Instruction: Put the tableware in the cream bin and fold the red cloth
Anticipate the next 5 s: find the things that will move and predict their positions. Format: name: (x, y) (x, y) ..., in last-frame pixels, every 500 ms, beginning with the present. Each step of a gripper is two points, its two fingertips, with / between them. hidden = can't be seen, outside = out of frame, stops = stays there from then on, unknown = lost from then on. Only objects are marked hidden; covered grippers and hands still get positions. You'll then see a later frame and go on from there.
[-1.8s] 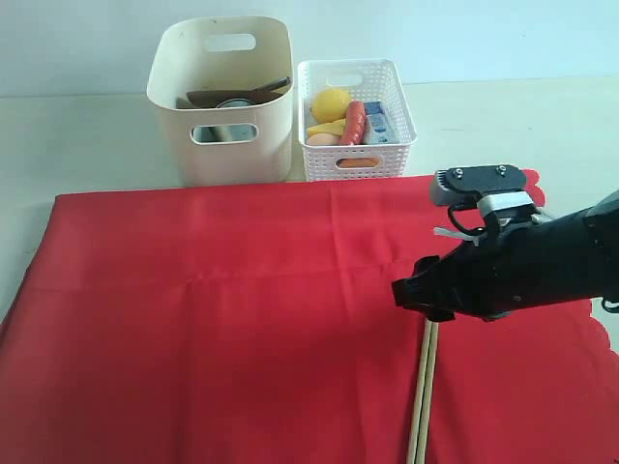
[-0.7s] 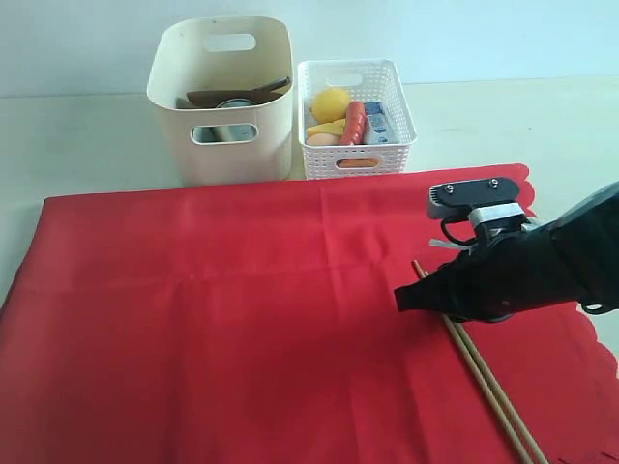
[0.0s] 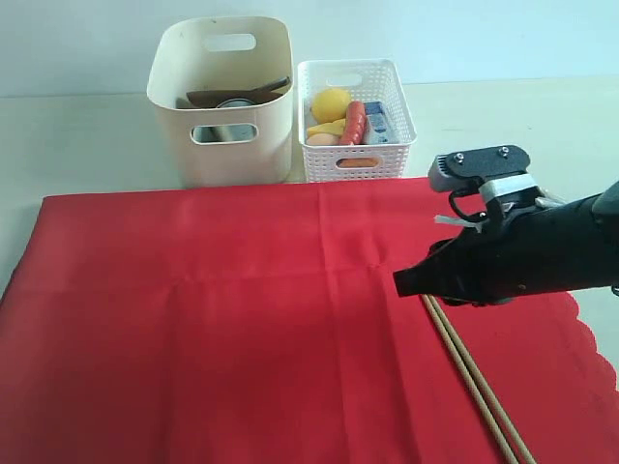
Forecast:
wooden chopstick: (475, 372) (476, 372) (481, 374) (488, 376) stops
robot's right gripper: (413, 282)/(436, 277) (412, 330)/(451, 315) (431, 320)/(443, 315) (425, 267)/(425, 267) (457, 187)/(458, 187) (582, 130)/(582, 130) (517, 226)/(521, 225) (460, 319)/(497, 307) (426, 337)/(469, 315) (442, 334)/(449, 330) (437, 343)/(464, 328)

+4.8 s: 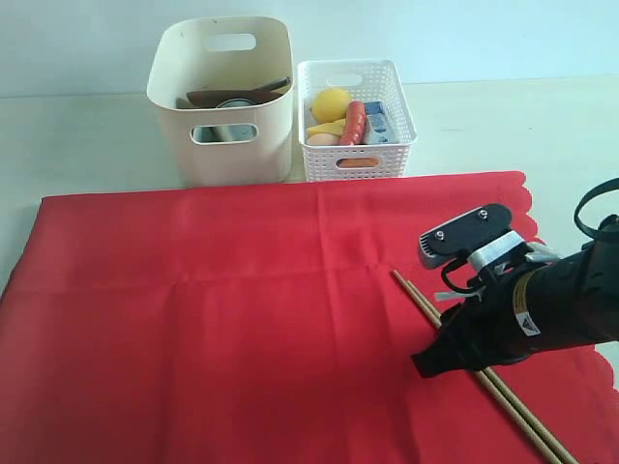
wooden chopstick: (474, 366) (475, 347) (446, 279) (330, 150) (227, 47) (207, 93) (192, 111) stops
wooden chopstick: (492, 375) (491, 358) (462, 292) (340, 157) (238, 48) (243, 95) (222, 128) stops
robot's right gripper: (437, 341)/(462, 327) (442, 342)/(455, 335) (415, 206)/(430, 200) outside outside outside (335, 58)/(335, 58) (398, 113)/(398, 113) (494, 165)/(495, 165) stops

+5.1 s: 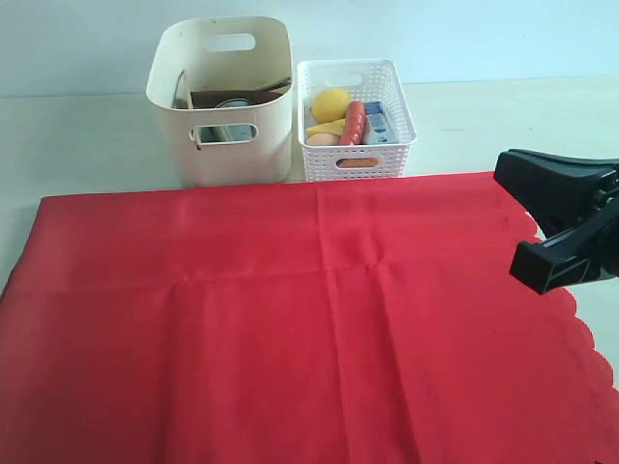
red cloth: (304, 334) (304, 334) (304, 334) (304, 334) (304, 334) (304, 334) (246, 333) (245, 328) (275, 326) (330, 330) (366, 331)
robot's left gripper: outside outside outside/(54, 268) (10, 292)/(77, 282) (36, 293)/(56, 290) (43, 290)/(46, 290) outside (1, 211)/(4, 211) (179, 154)/(181, 155) (349, 187)/(352, 189) (440, 200)/(442, 201)
robot's right gripper: (497, 164)/(497, 164) (497, 166)/(497, 166) (497, 170)/(497, 170) (497, 171)/(497, 171) (497, 171)/(497, 171) (498, 182)/(498, 182) (498, 184)/(498, 184) (498, 185)/(498, 185) (497, 193)/(497, 193) (483, 219)/(483, 219) (497, 208)/(497, 208)

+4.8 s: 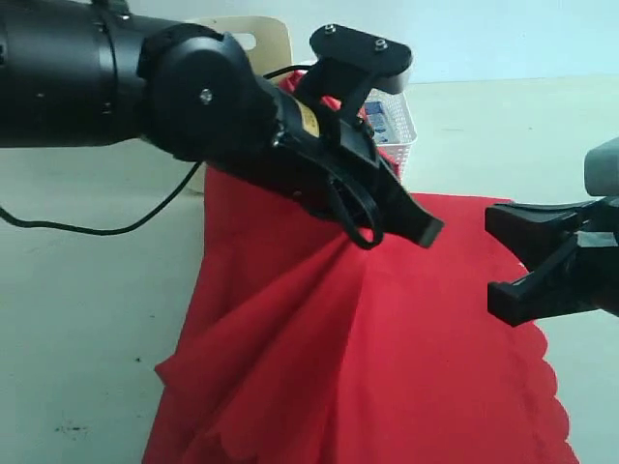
red cloth: (358, 329) (383, 335) (397, 341) (399, 343) (399, 343) (399, 343) (402, 334) (424, 322) (459, 341) stops
robot's left gripper: (420, 209)/(423, 210) (477, 234)/(480, 235) (473, 245)/(515, 269) (401, 228)/(464, 275) (329, 217)/(330, 217) (204, 197)/(205, 197) (158, 210)/(158, 210) (158, 210)/(158, 210) (158, 213)/(158, 213) (319, 253)/(320, 254) (322, 302)/(323, 303)
robot's right gripper: (486, 217)/(487, 216) (516, 198)/(516, 198) (544, 188)/(545, 188) (611, 188)/(612, 188) (501, 177)/(517, 175) (390, 202)/(457, 171) (415, 197)/(417, 196) (525, 156)/(527, 156) (504, 220)/(569, 195) (500, 143)/(503, 142) (425, 279)/(426, 279)

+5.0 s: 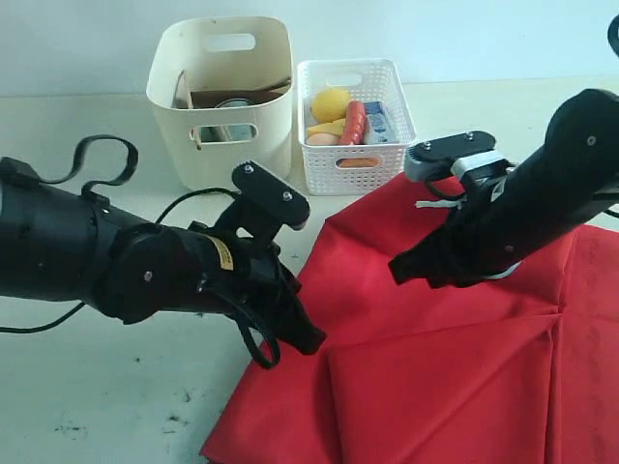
red cloth: (459, 342) (459, 342) (459, 342) (459, 342) (459, 342) (459, 342) (488, 329) (516, 315) (527, 309) (518, 263) (518, 263)
robot's left gripper: (321, 299)/(321, 299) (339, 331)/(340, 332) (339, 332)/(340, 332) (338, 336)/(339, 337) (397, 394)/(397, 395) outside (467, 447)/(468, 448) (228, 302)/(228, 303) (196, 313)/(197, 314) stops
robot's right gripper: (430, 278)/(430, 278) (437, 351)/(438, 350) (506, 308)/(507, 308) (451, 276)/(452, 276) (433, 309)/(433, 309) (431, 291)/(431, 291) (443, 319)/(443, 319) (533, 284)/(534, 284) (578, 206)/(578, 206) (541, 141)/(542, 141) (600, 69)/(600, 69)

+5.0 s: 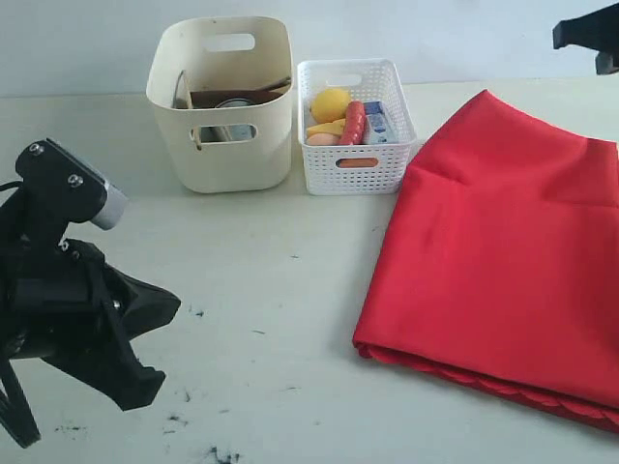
red cloth: (518, 263) (522, 233) (526, 203) (527, 188) (525, 181) (524, 175) stops
robot's left gripper: (198, 311)/(199, 312) (161, 303)/(161, 304) (144, 292)/(145, 292) (111, 245)/(112, 246) (35, 210)/(36, 210) (34, 209)/(35, 209) (35, 211)/(36, 212) (37, 217)/(38, 218) outside outside outside
robot's right gripper: (600, 69)/(600, 69) (568, 235)/(568, 235) (532, 154)/(533, 154) (541, 131)/(541, 131) (524, 143)/(524, 143) (527, 171)/(527, 171) (484, 183)/(484, 183) (473, 144)/(473, 144) (585, 64)/(585, 64) (590, 58)/(591, 58) (590, 58)/(591, 58)

